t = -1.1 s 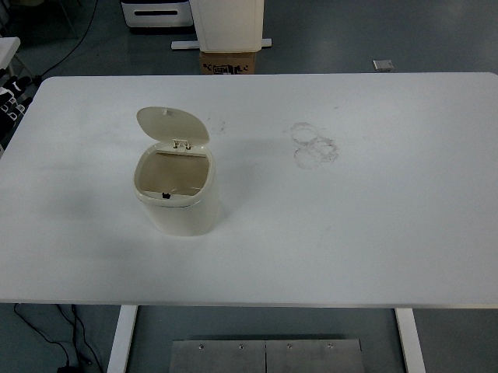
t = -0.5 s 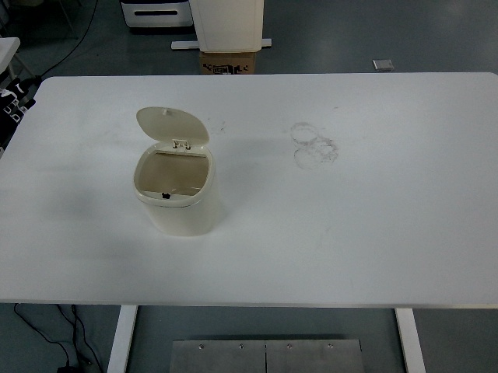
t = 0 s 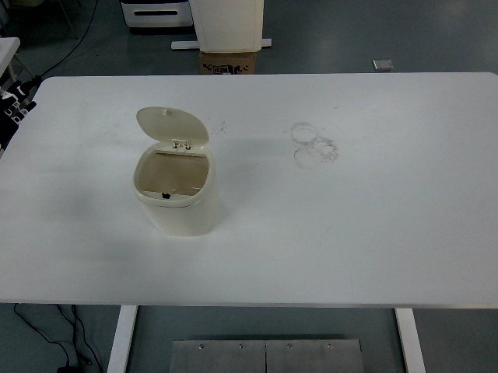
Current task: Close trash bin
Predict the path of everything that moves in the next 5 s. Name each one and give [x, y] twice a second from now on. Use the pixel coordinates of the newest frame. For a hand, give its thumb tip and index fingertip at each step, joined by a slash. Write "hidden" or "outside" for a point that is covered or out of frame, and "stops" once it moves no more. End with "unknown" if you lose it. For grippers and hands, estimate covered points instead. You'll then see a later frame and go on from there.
cream trash bin lid: [173, 126] [173, 126] [173, 126] [173, 126] [173, 126] [173, 126] [173, 126] [173, 126] [168, 145] [170, 137] [171, 130]
black and white robot hand: [6, 89]/[19, 82] [6, 85]/[19, 80] [15, 68]/[27, 70] [51, 49]/[54, 48] [94, 61]/[85, 39] [120, 89]/[111, 51] [143, 110]/[142, 67] [157, 113]/[164, 69] [180, 143]/[197, 96] [189, 153]/[215, 105] [188, 167]/[220, 120]
human hand: outside outside outside outside outside [469, 36]/[474, 46] [431, 33]/[438, 40] [292, 15]/[297, 22] [241, 5]/[248, 13] [201, 14]/[209, 21] [158, 17]/[167, 25]

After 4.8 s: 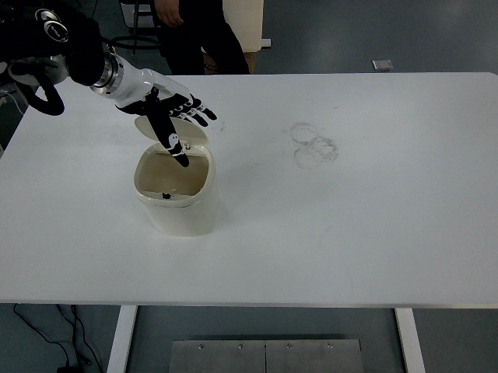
cream trash bin lid: [171, 131] [171, 129] [170, 132] [169, 159] [170, 166] [172, 169] stops
black and white robot hand: [187, 166]/[216, 119] [190, 168]/[225, 120] [169, 172]/[213, 125] [161, 207]/[209, 161] [152, 217]/[201, 173] [149, 223]/[197, 179] [150, 213]/[194, 169] [164, 156]/[195, 111] [144, 107]/[151, 66] [104, 76]/[90, 51] [64, 74]/[44, 54]
human hand: [158, 17]/[167, 25] outside [119, 6]/[128, 15] outside outside outside [147, 10]/[155, 15] [161, 2]/[168, 7] [146, 5]/[154, 10] stops

